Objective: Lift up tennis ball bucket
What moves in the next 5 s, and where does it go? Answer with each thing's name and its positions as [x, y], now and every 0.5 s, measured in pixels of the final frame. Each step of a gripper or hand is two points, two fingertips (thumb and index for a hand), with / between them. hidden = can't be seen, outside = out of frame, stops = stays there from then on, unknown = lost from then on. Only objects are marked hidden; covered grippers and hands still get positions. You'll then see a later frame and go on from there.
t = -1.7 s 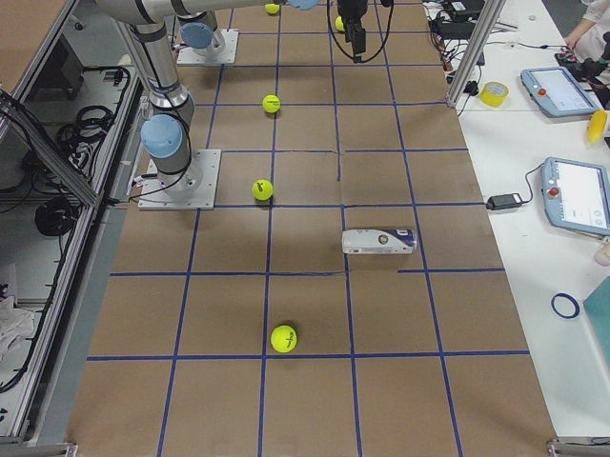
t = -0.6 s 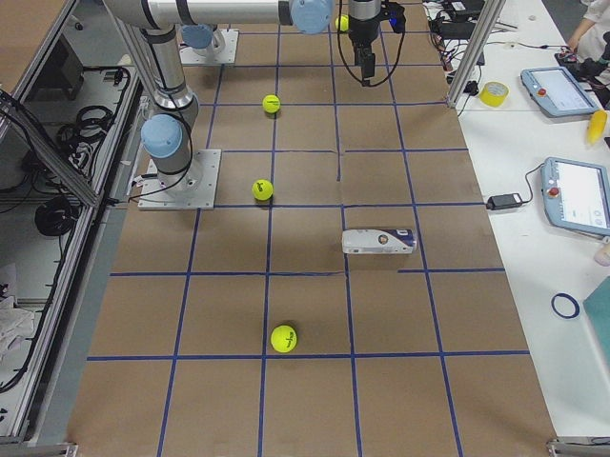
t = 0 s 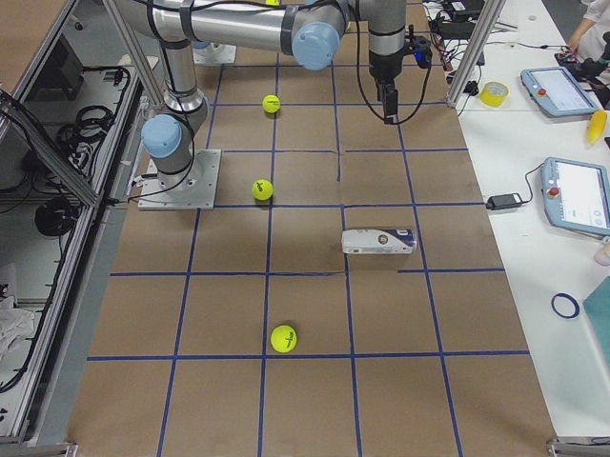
white tennis ball can: [379, 242] [379, 242] [379, 242] [379, 242] [379, 242] [379, 242] [381, 243] [377, 206] [373, 164] [369, 121] [362, 105]
person's hand: [574, 50]/[569, 52] [557, 35]/[552, 36] [540, 20]/[534, 19] [527, 8]/[520, 6] stops
robot's right gripper: [382, 100]/[389, 121] [418, 161]/[423, 184] [430, 204]/[434, 228] [419, 226]/[422, 250] [413, 230]/[416, 254] [407, 233]/[410, 257] [410, 238]/[413, 257] [413, 221]/[418, 240] [402, 158]/[412, 177] [382, 102]/[399, 113] [361, 81]/[379, 83]

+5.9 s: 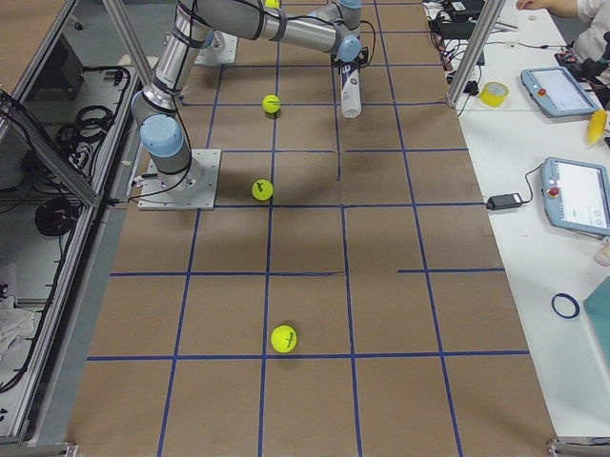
white tennis ball can: [351, 90] [348, 90] [346, 89] [346, 89] [346, 89] [346, 89] [346, 89] [349, 87] [357, 81] [364, 73] [367, 59]
robot's left gripper: outside outside outside outside [346, 16]/[353, 20] [353, 43]/[360, 43] [349, 63]/[356, 62] [345, 73]/[351, 71] [347, 73]/[352, 73] [373, 52]/[374, 51] [391, 18]/[391, 18]
robot's right gripper: [341, 73]/[358, 72] [338, 72]/[357, 70] [348, 60]/[370, 60] [360, 64]/[385, 69] [362, 59]/[385, 73] [352, 52]/[366, 72] [355, 53]/[361, 70] [350, 62]/[352, 80] [351, 56]/[352, 75] [348, 53]/[349, 72] [347, 53]/[348, 71]

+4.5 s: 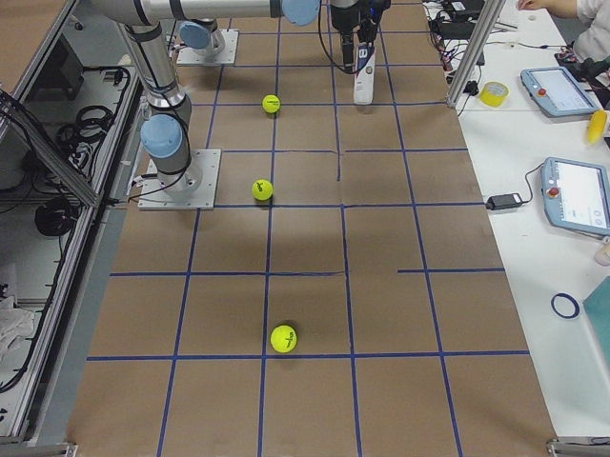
white tennis ball can: [364, 74] [366, 60] [369, 45] [370, 41] [370, 47] [370, 54] stops
robot's left gripper: [371, 54]/[372, 54] [390, 20]/[391, 20] [378, 21]/[378, 21] [377, 32]/[377, 33] [378, 41]/[378, 42] [375, 45]/[375, 46] [373, 47]/[373, 49] [372, 32]/[367, 41] outside/[360, 2] outside outside

